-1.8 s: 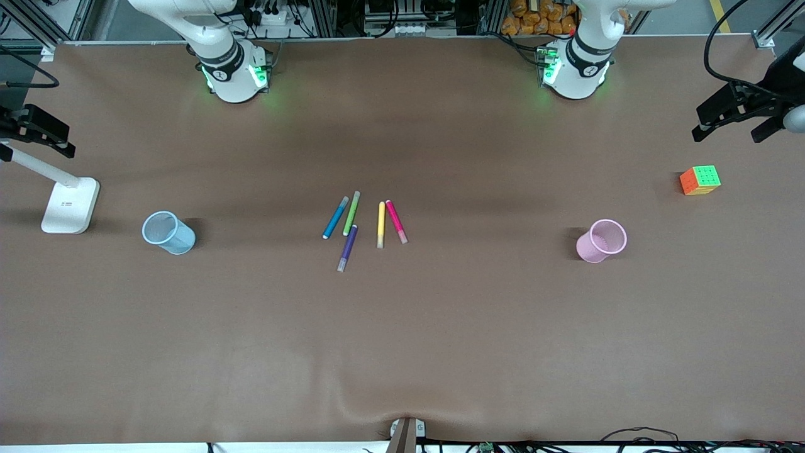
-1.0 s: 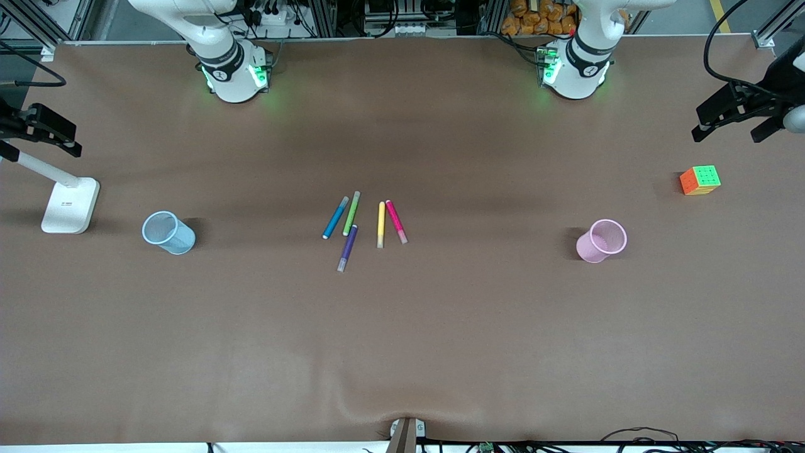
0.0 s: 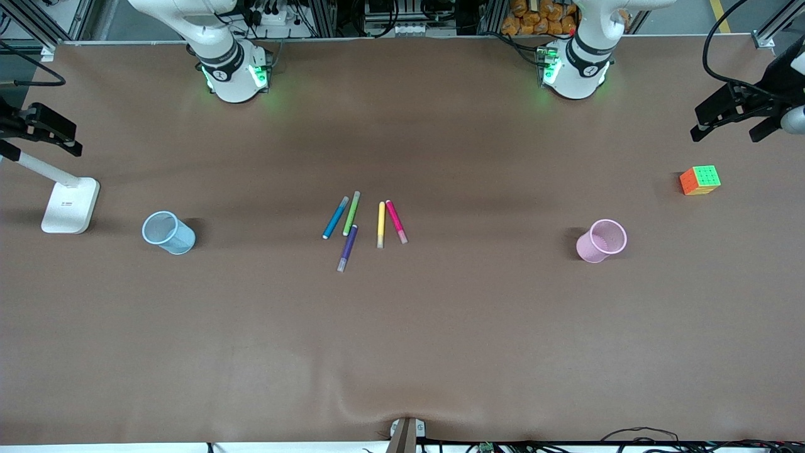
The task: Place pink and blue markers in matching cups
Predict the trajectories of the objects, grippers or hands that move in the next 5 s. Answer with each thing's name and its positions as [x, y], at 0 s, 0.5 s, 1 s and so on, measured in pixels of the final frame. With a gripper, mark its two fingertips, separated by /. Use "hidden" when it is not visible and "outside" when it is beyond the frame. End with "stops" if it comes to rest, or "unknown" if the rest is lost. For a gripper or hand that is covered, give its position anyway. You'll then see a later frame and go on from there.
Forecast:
robot's left gripper: [696, 140]/[751, 139] [696, 140]/[751, 139] [696, 140]/[751, 139] [696, 140]/[751, 139] [695, 140]/[750, 139] [693, 139]/[748, 138] [689, 139]/[744, 138] [663, 145]/[716, 143] [602, 165]/[651, 160] [554, 186]/[599, 179] [508, 202]/[548, 191]
robot's right gripper: [21, 156]/[79, 152] [21, 156]/[79, 152] [14, 156]/[71, 153] [14, 154]/[71, 154] [15, 154]/[71, 154] [14, 154]/[70, 154] [15, 154]/[71, 155] [35, 170]/[87, 170] [43, 175]/[93, 176] [52, 176]/[102, 176] [76, 186]/[121, 184]

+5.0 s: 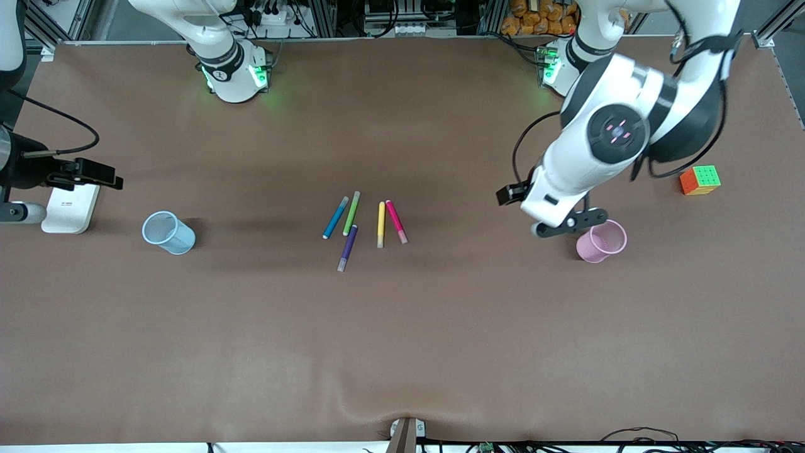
robot's left gripper: [509, 201]/[549, 191] [469, 220]/[503, 203] [428, 223]/[458, 205] [402, 228]/[430, 209] [396, 227]/[424, 210] [393, 233]/[420, 216] [393, 235]/[417, 220] [398, 233]/[411, 225] [402, 231]/[407, 228] [405, 237]/[410, 233] [431, 240]/[437, 236]
robot's right gripper: [75, 185]/[120, 184] [94, 188]/[138, 184] [89, 190]/[136, 186] [90, 192]/[138, 189] [128, 187]/[172, 191] [158, 197]/[200, 204] [197, 200]/[237, 212] [233, 204]/[269, 216] [259, 207]/[293, 221] [289, 205]/[320, 220] [294, 213]/[325, 227]

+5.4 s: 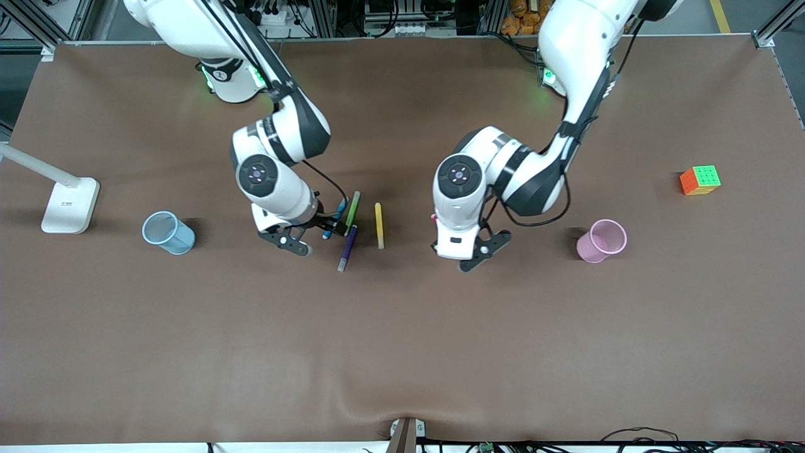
pink marker: [448, 233] hidden hidden [607, 244] [628, 248] [623, 249] hidden hidden hidden hidden hidden
blue marker: [336, 218] [336, 218] [336, 218] [336, 218] [336, 218] [331, 218] [278, 222] [200, 219] [148, 219] [139, 223] [145, 230]
robot's left gripper: [458, 247]/[464, 242] [505, 248]/[511, 243] [561, 250]/[566, 244] [609, 251]/[615, 245] [641, 253]/[646, 246] [633, 255]/[637, 248] [630, 251]/[634, 243] [625, 257]/[636, 236] [618, 257]/[635, 232] [610, 262]/[634, 229] [617, 260]/[644, 227]
robot's right gripper: [309, 219]/[339, 231] [313, 223]/[341, 235] [318, 227]/[336, 235] [315, 230]/[331, 238] [324, 233]/[330, 235] [320, 234]/[326, 236] [274, 246]/[281, 247] [189, 247]/[196, 246] [144, 243]/[151, 240] [132, 241]/[140, 237] [138, 249]/[145, 245]

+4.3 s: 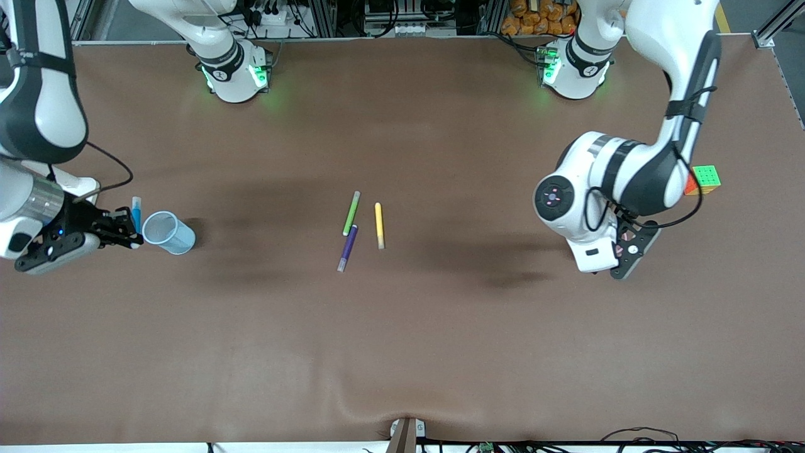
blue marker: [137, 221] [143, 228] [150, 234] [154, 238] [155, 237] [159, 237] [165, 237] [169, 237] stops
robot's left gripper: [609, 261]/[631, 229] [615, 260]/[641, 227] [632, 254]/[663, 223] [646, 237]/[684, 213] [677, 214]/[724, 200] [670, 184]/[721, 175] [682, 163]/[733, 155] [684, 149]/[738, 146] stops
robot's right gripper: [133, 244]/[140, 240] [132, 246]/[139, 242] [146, 253]/[153, 249] [162, 256]/[168, 252] [155, 254]/[161, 249] [156, 252]/[169, 242] [150, 256]/[171, 241] [155, 262]/[178, 249] [160, 260]/[182, 248] [142, 244]/[166, 233] [104, 197]/[144, 190]

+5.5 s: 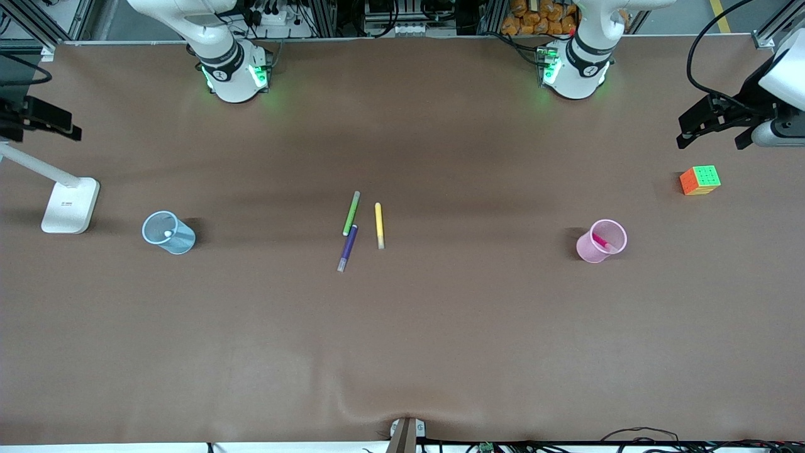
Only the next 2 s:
robot's right gripper: [26, 137]/[80, 136] [43, 134]/[94, 144] [48, 125]/[98, 133] [33, 136]/[85, 140] unknown

